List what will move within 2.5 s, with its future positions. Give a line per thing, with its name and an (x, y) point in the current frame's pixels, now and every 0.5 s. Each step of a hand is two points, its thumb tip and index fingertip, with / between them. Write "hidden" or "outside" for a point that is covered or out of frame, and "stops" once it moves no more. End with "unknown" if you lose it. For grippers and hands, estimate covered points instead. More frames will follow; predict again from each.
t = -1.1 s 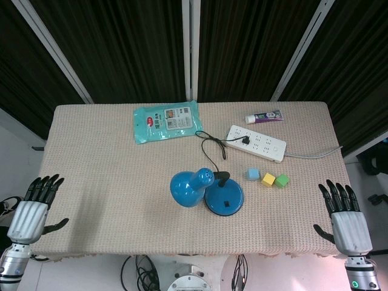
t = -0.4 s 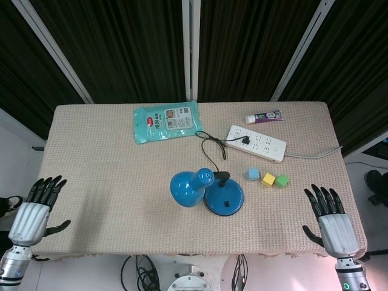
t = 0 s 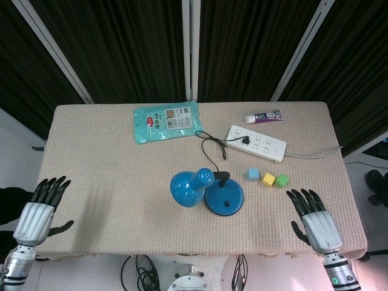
right robot hand: (293, 222)/(287, 192) (264, 229)/(254, 199) (245, 228)/(233, 202) (240, 227)/(226, 203) (243, 224)/(230, 199) (247, 218)/(235, 192)

